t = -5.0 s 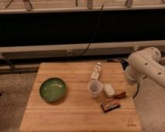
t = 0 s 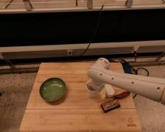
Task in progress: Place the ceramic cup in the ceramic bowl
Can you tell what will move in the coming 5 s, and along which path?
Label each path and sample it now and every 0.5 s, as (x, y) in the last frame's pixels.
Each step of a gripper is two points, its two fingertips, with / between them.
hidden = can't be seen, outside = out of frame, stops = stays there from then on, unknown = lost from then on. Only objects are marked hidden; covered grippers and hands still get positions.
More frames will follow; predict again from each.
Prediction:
white cup: (94, 89) (91, 88) (88, 87) (86, 87) (83, 86) (80, 86) (78, 85) (75, 84) (72, 84) (69, 83) (67, 83)
robot's right gripper: (102, 99)/(89, 87) (101, 98)/(88, 86) (101, 98)/(88, 86) (100, 98)/(87, 86) (100, 98)/(88, 86) (98, 96)/(90, 88) (94, 93)/(92, 91) (90, 91)/(89, 90) (86, 90)/(85, 89) (79, 88)/(78, 87) (72, 87)/(71, 87)

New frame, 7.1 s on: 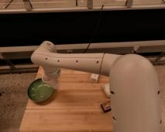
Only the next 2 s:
white cup: (51, 81) (43, 81) (41, 83) (41, 85) (42, 86)
robot's right gripper: (58, 84)/(57, 84) (50, 86)/(49, 85) (48, 88)/(46, 87) (54, 91)/(40, 87) (55, 91)/(38, 86)

